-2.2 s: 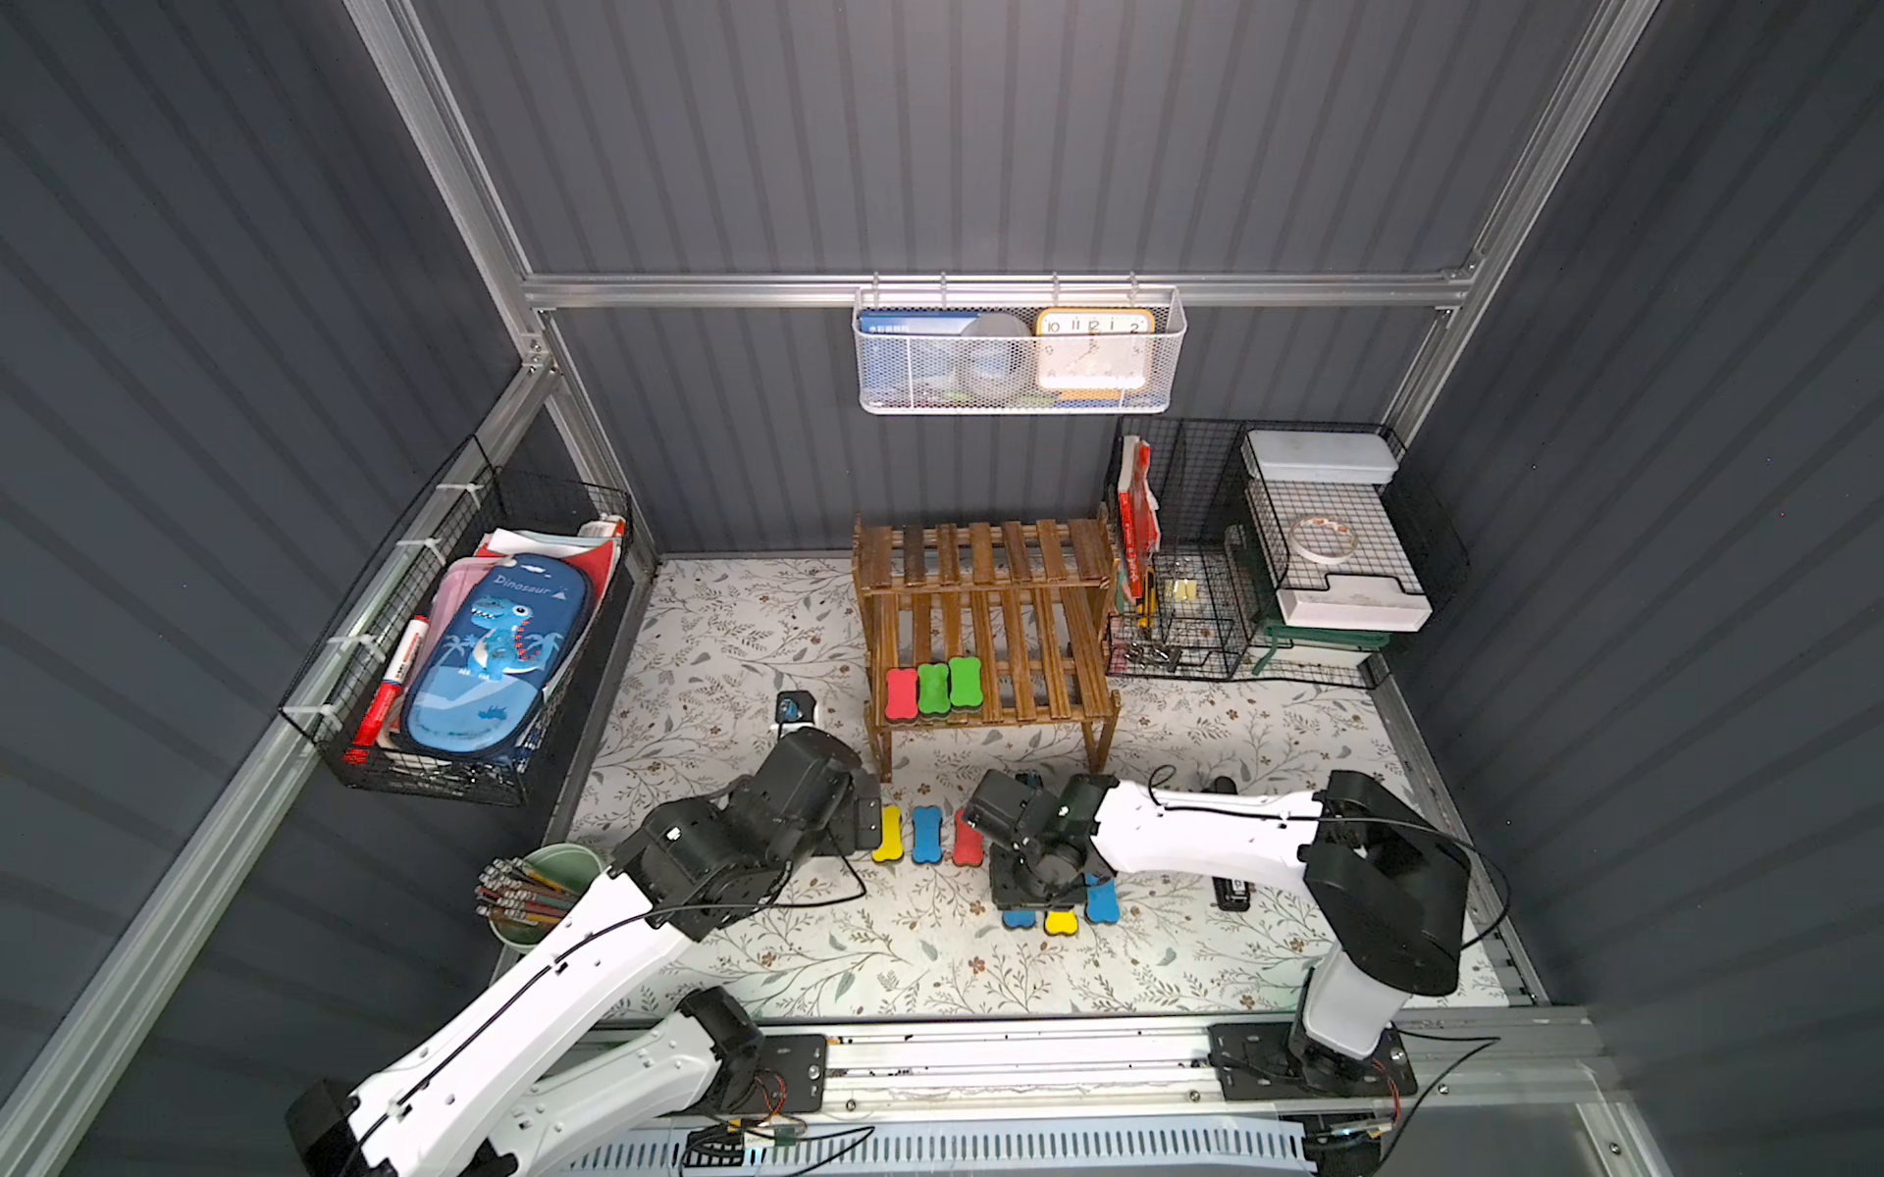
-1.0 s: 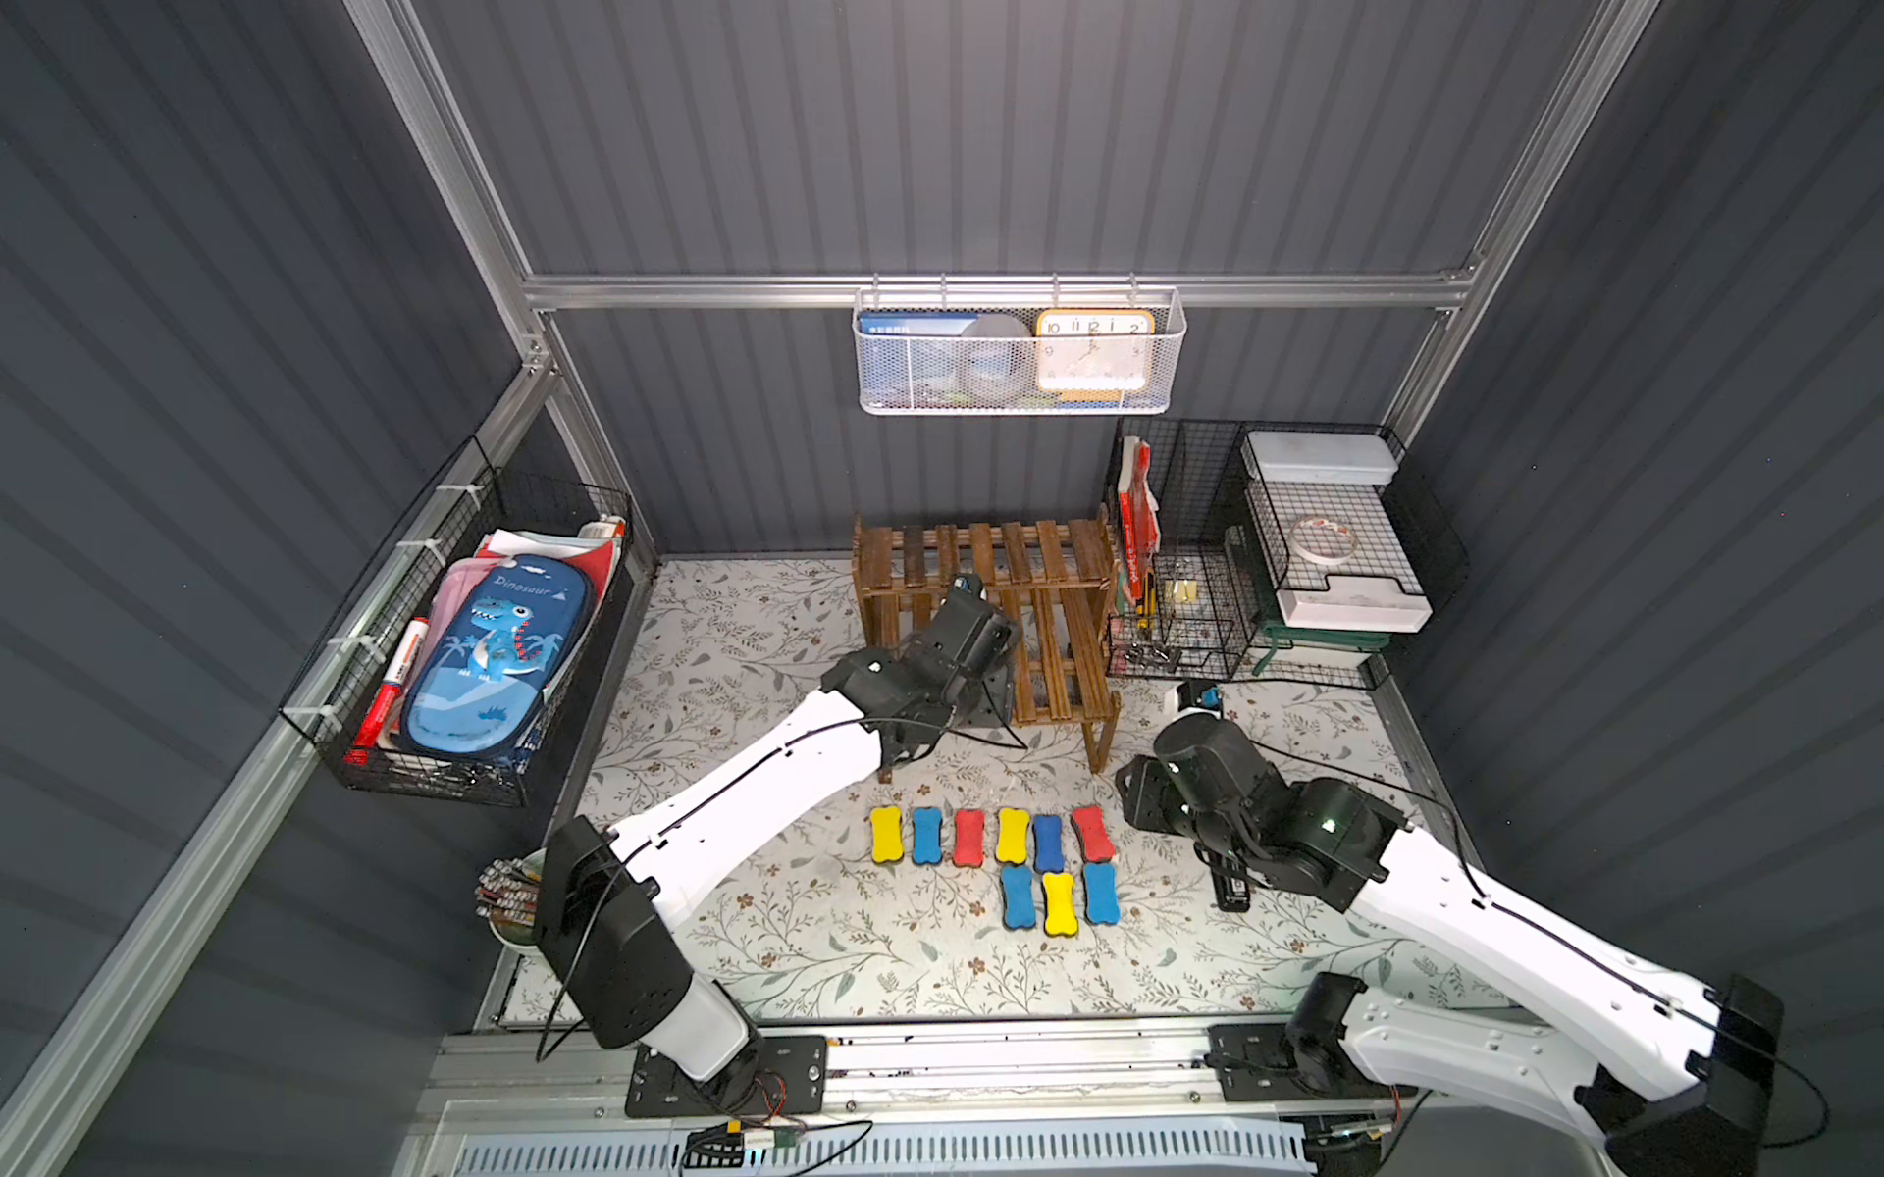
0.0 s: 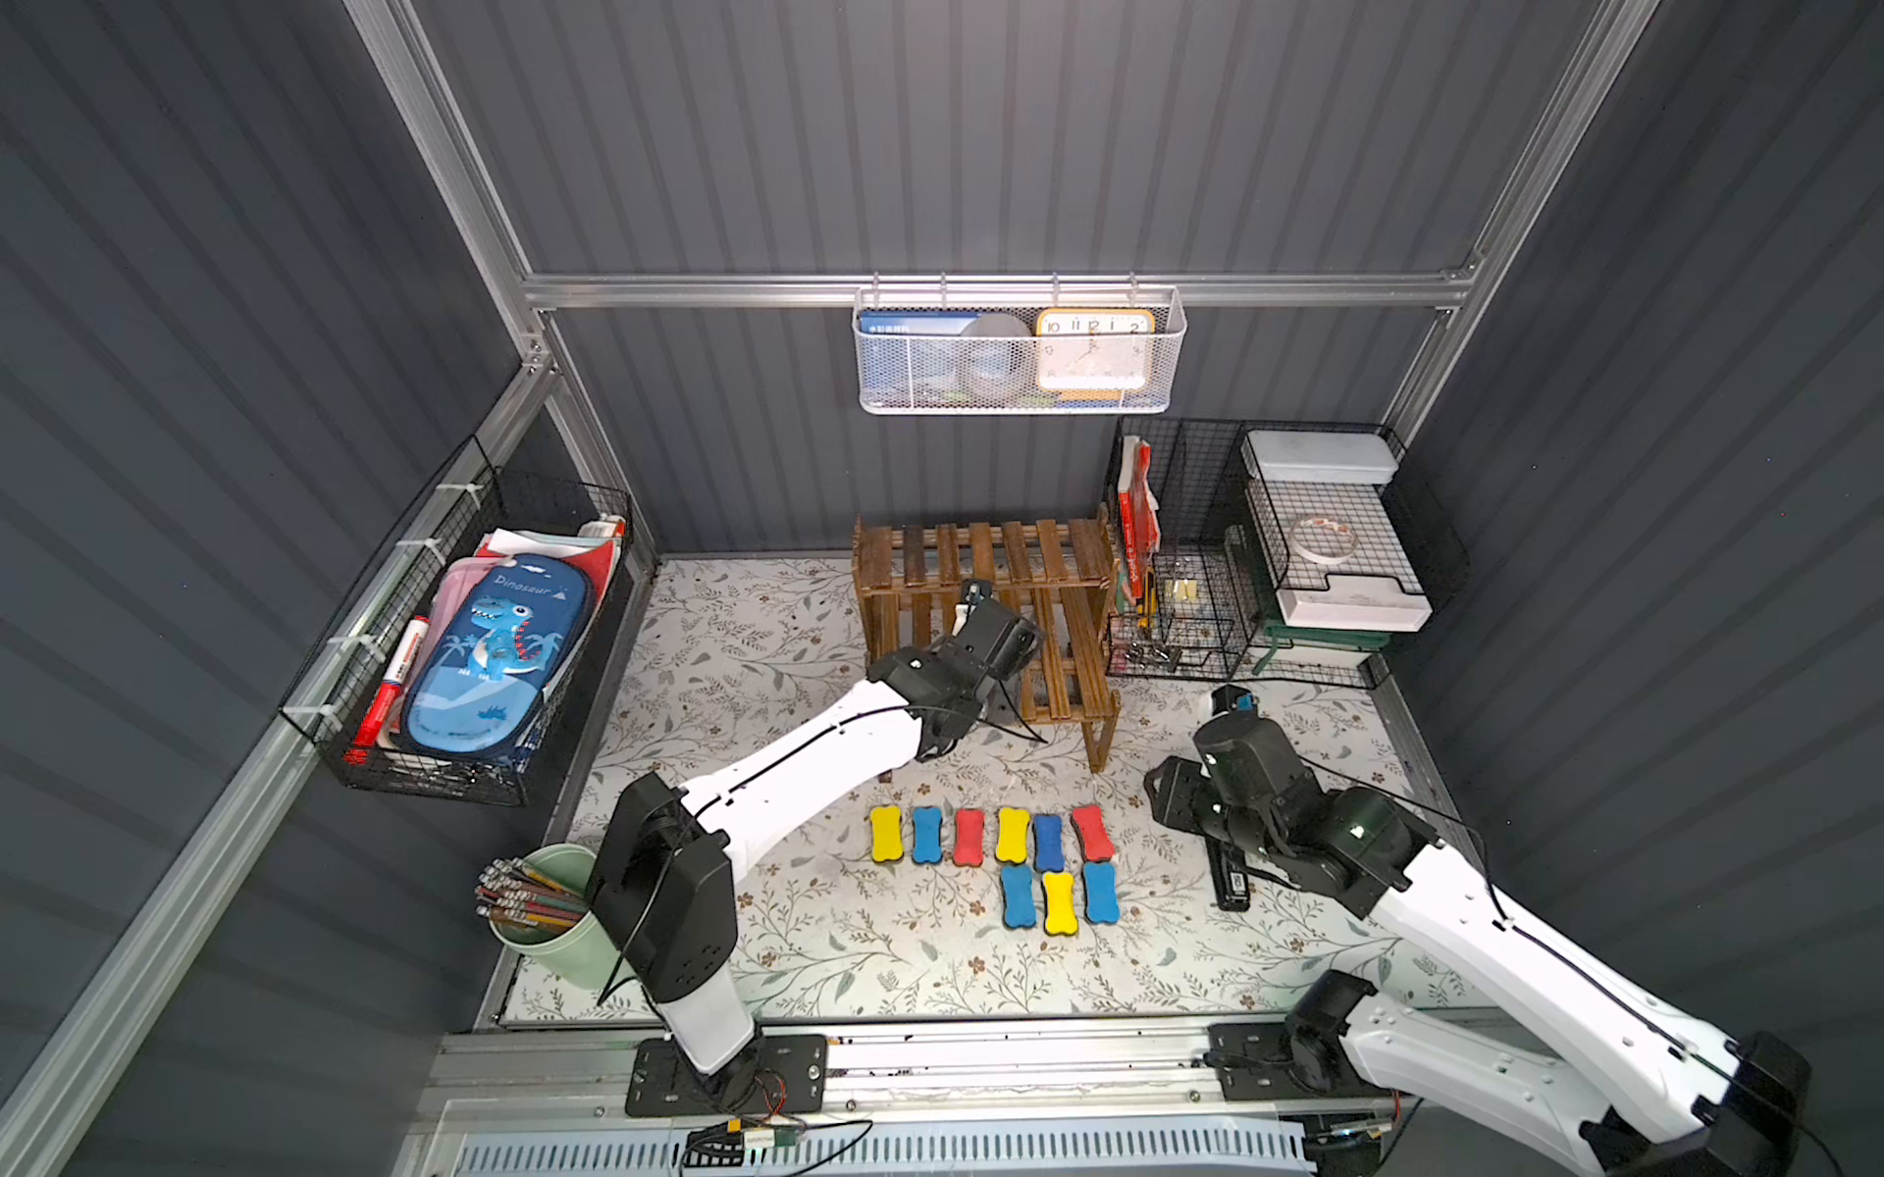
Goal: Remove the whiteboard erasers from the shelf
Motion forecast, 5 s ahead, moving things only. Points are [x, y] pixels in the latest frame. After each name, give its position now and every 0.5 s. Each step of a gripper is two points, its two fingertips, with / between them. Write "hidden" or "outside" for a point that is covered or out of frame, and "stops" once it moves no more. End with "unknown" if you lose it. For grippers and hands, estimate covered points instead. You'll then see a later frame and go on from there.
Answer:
robot's left gripper: [955, 674]/[1002, 680] [947, 673]/[992, 677] [950, 676]/[992, 681] [950, 675]/[983, 679] [955, 674]/[980, 678] [977, 684]/[1004, 690] [978, 800]/[1005, 805] [961, 882]/[983, 889] [941, 863]/[995, 877] [859, 743]/[954, 748] [787, 694]/[890, 697]
robot's right gripper: [1146, 780]/[1176, 785] [1150, 777]/[1180, 783] [1156, 776]/[1186, 783] [1161, 778]/[1191, 785] [1163, 781]/[1193, 789] [1167, 779]/[1196, 787] [1169, 779]/[1200, 787] [1188, 779]/[1219, 788] [1151, 802]/[1178, 806] [1039, 925]/[1045, 922] [986, 969]/[986, 969]

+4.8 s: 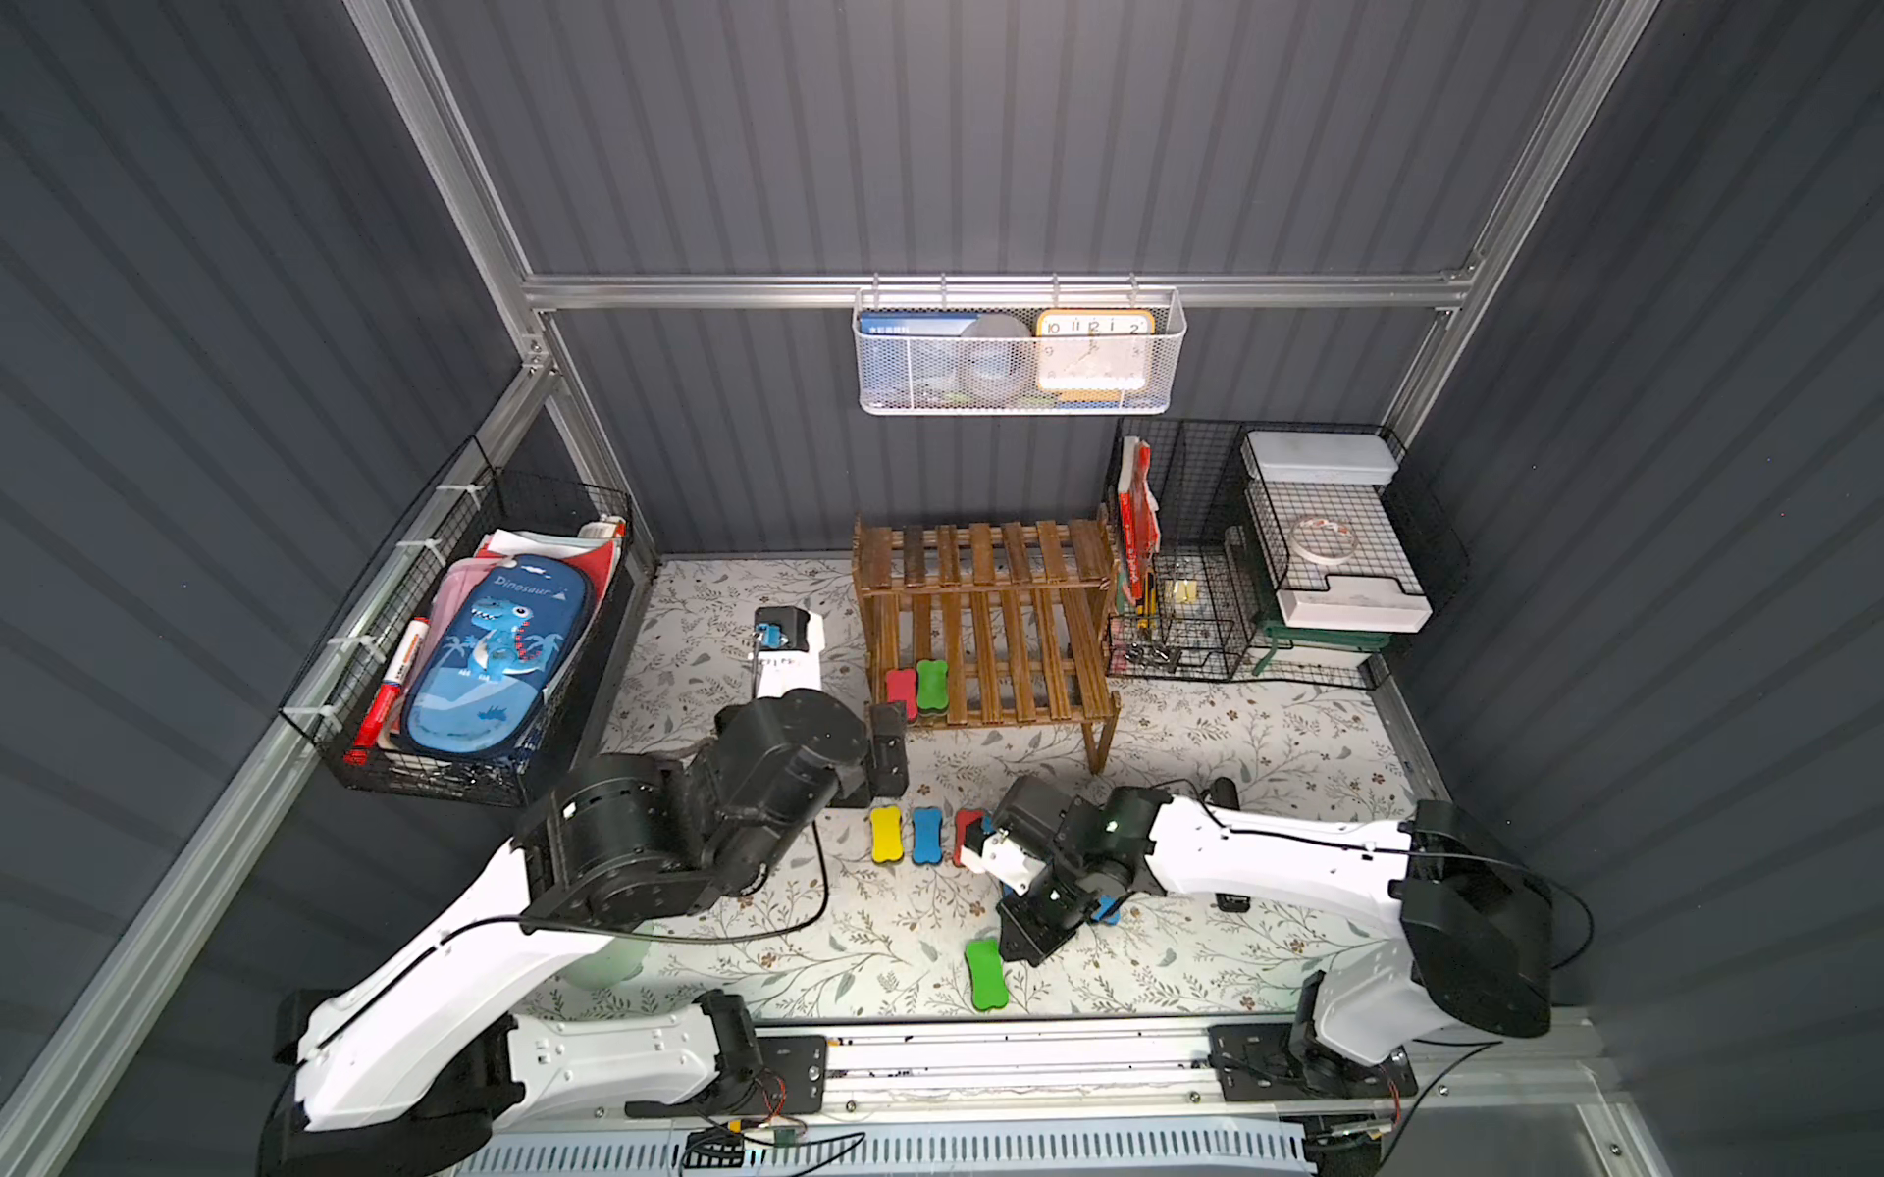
green whiteboard eraser: [986, 974] [986, 974] [983, 927] [986, 900] stops
robot's left gripper: [797, 705]/[898, 706] [778, 674]/[884, 679] [768, 672]/[875, 676] [772, 682]/[878, 688] [838, 702]/[931, 710] [908, 689]/[967, 696] [922, 676]/[973, 682] stops
robot's right gripper: [1005, 955]/[1005, 954] [984, 975]/[985, 974] [985, 924]/[985, 924] [985, 894]/[987, 892] [1042, 827]/[1065, 813] [1096, 820]/[1121, 810] [1106, 818]/[1131, 809] stops

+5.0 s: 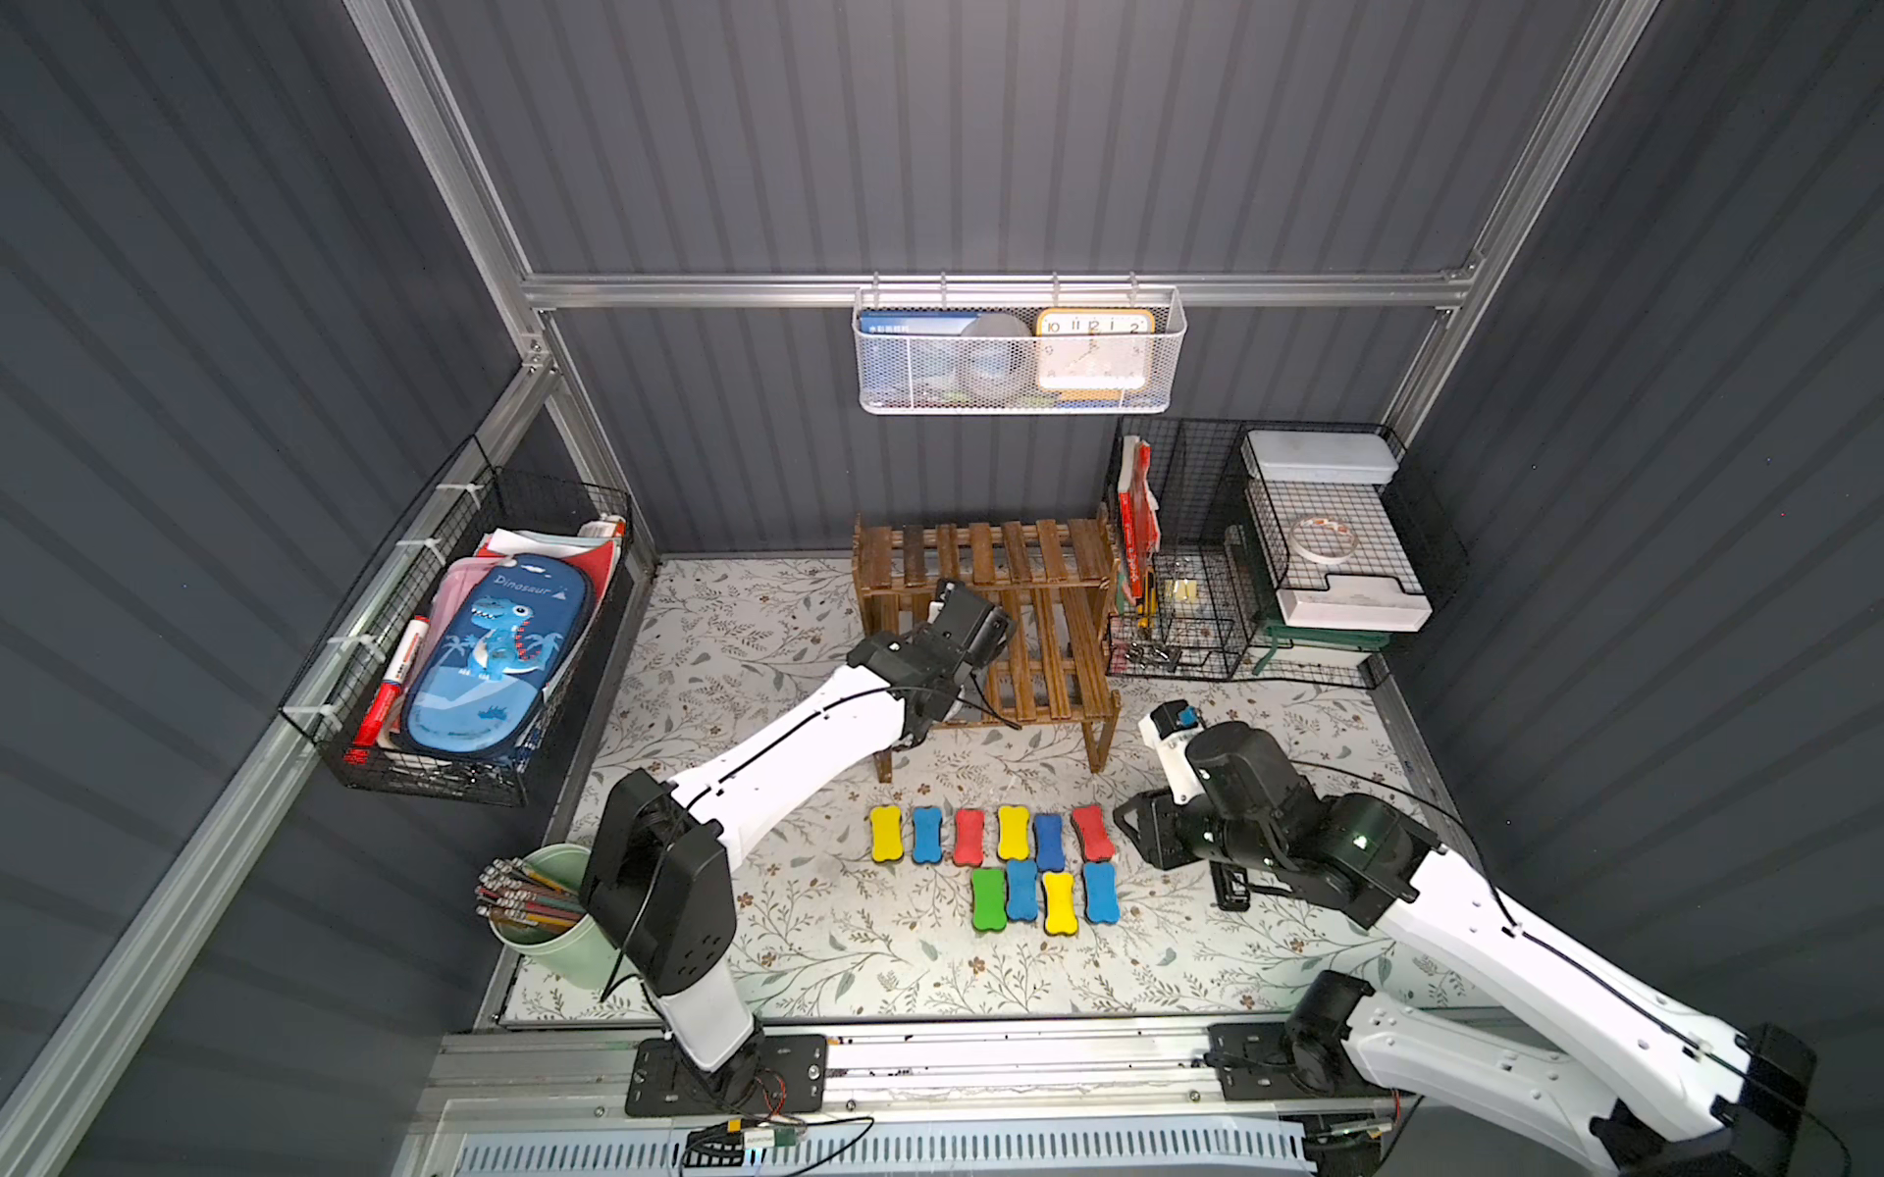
robot's left gripper: [923, 679]/[960, 685] [916, 687]/[963, 696] [918, 672]/[967, 680] [934, 684]/[964, 689] [941, 691]/[968, 696] [917, 860]/[944, 865] [927, 898]/[952, 903] [926, 907]/[952, 912] [912, 892]/[956, 901] [906, 761]/[967, 766] [865, 684]/[920, 692]

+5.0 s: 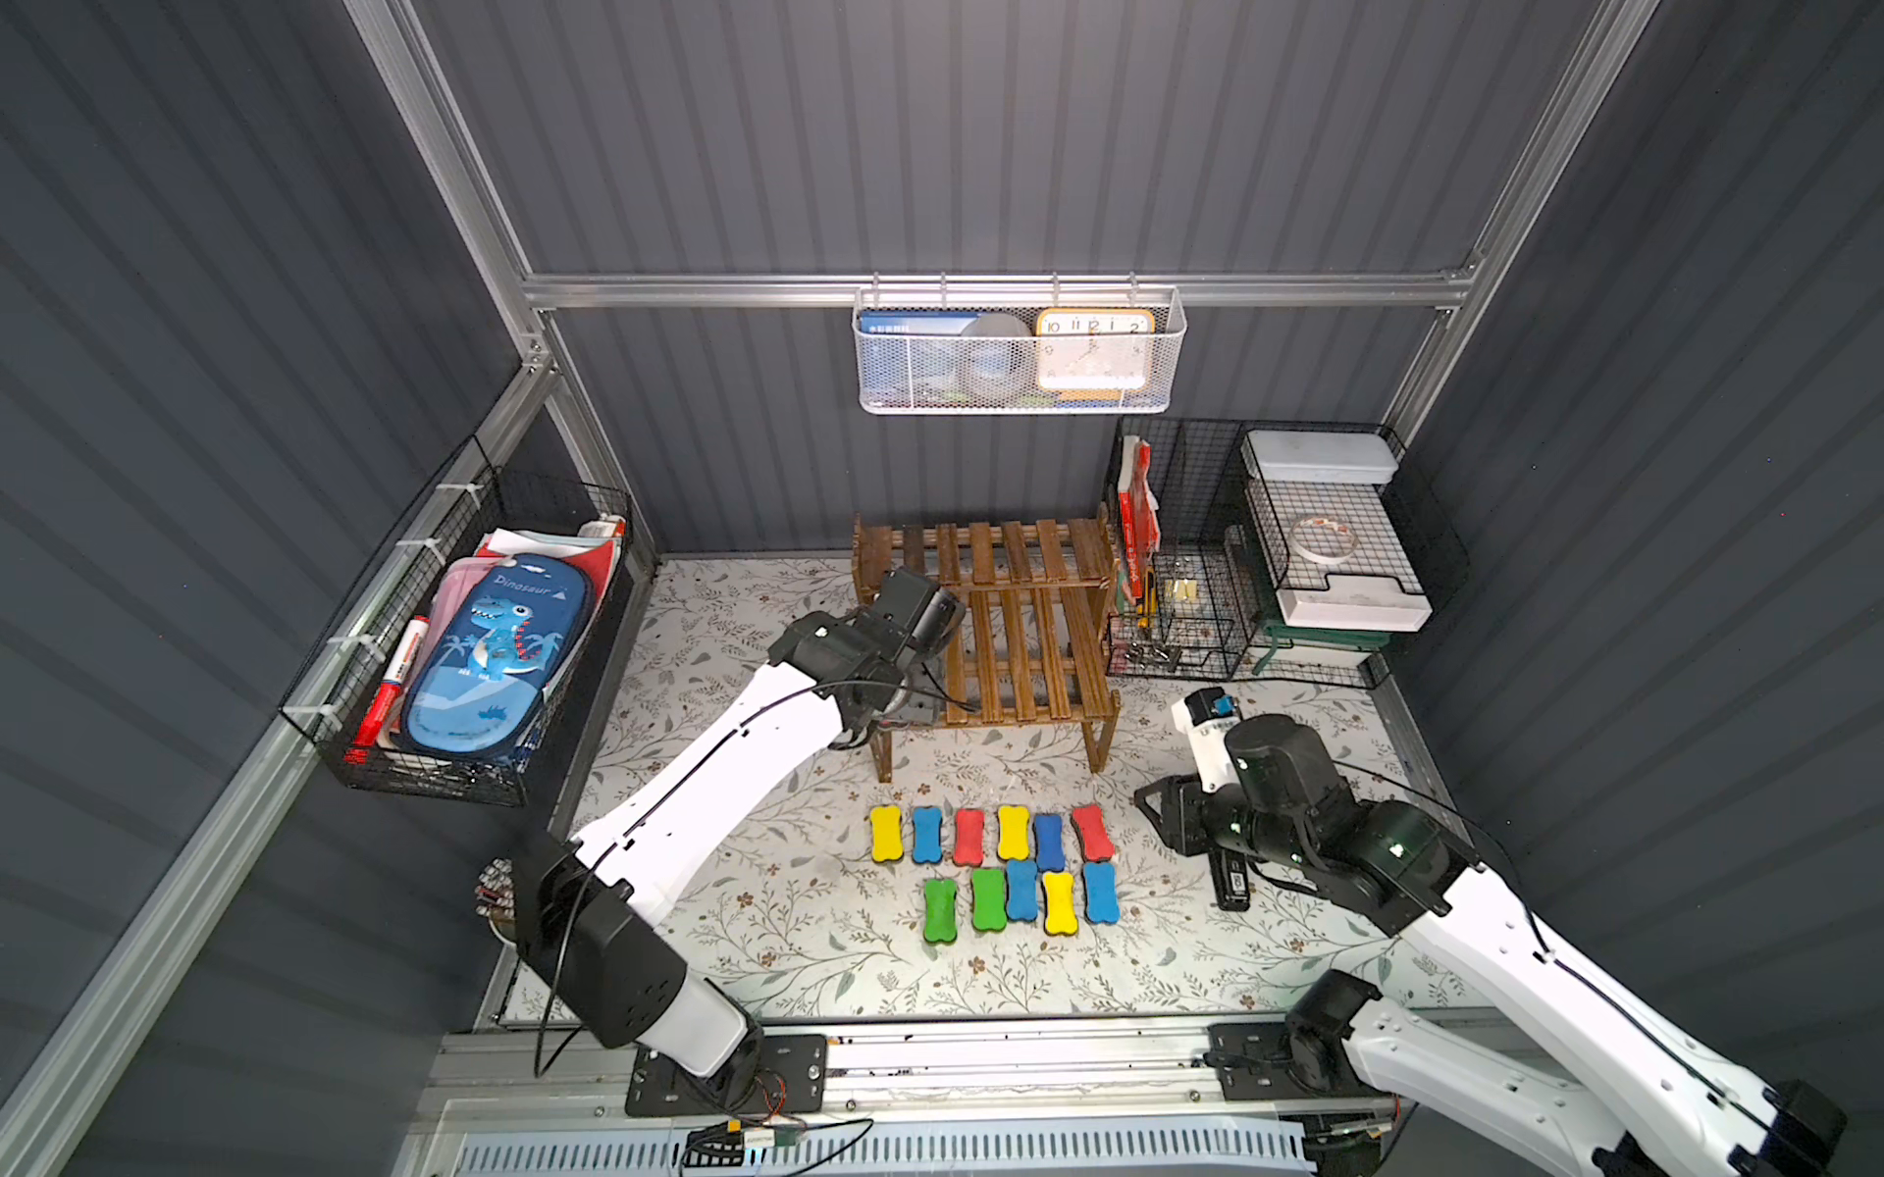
robot's left gripper: [865, 683]/[920, 691] [871, 687]/[919, 697] [875, 694]/[913, 702] [881, 693]/[910, 700] [839, 678]/[870, 678] [854, 845]/[880, 843] [882, 892]/[906, 890] [881, 890]/[913, 888] [854, 863]/[932, 859] [756, 713]/[841, 703] [714, 706]/[790, 703]

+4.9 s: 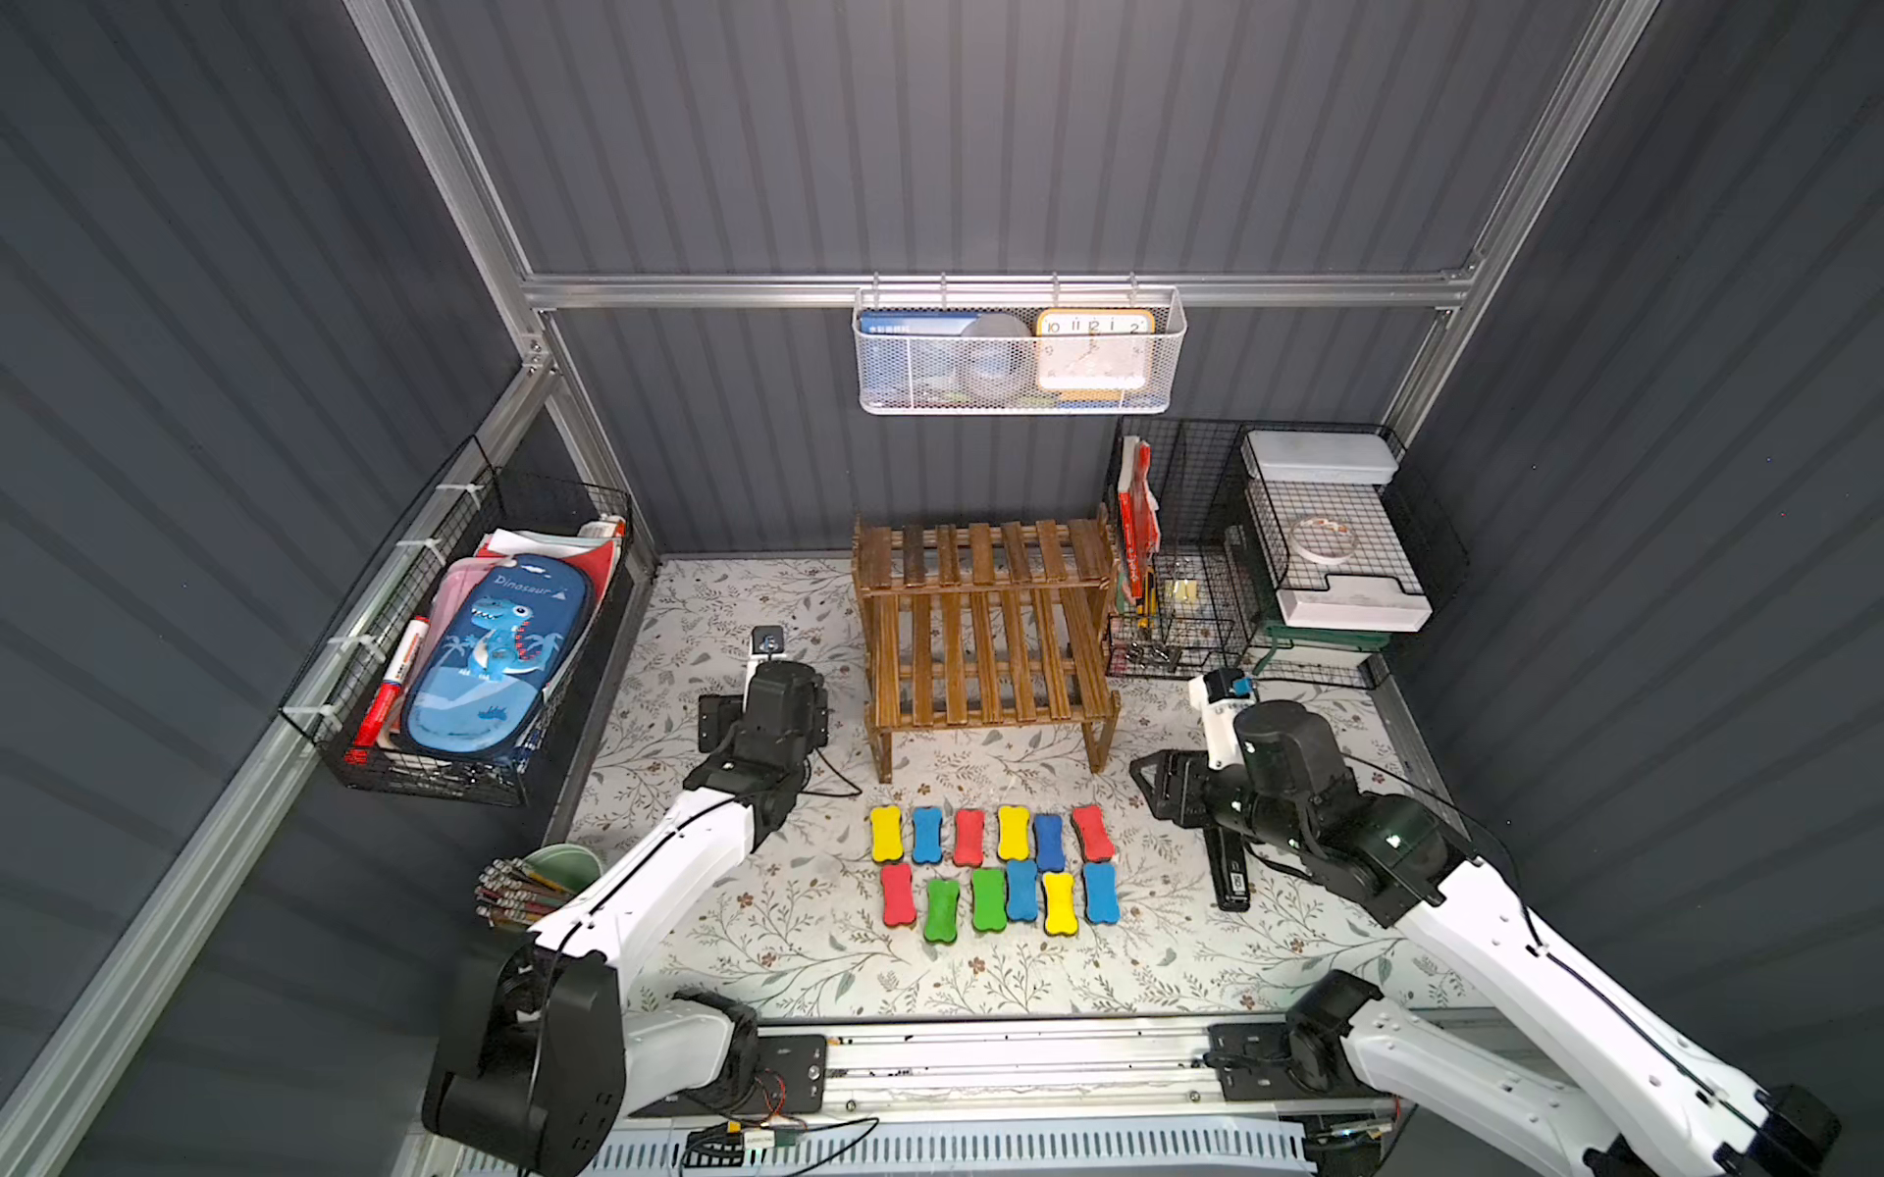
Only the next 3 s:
robot's right gripper: [1132, 767]/[1176, 764] [1144, 753]/[1198, 751] [1159, 726]/[1236, 730] [1188, 692]/[1269, 698] [1211, 728]/[1285, 731] [1216, 704]/[1287, 712] [1223, 697]/[1294, 709]

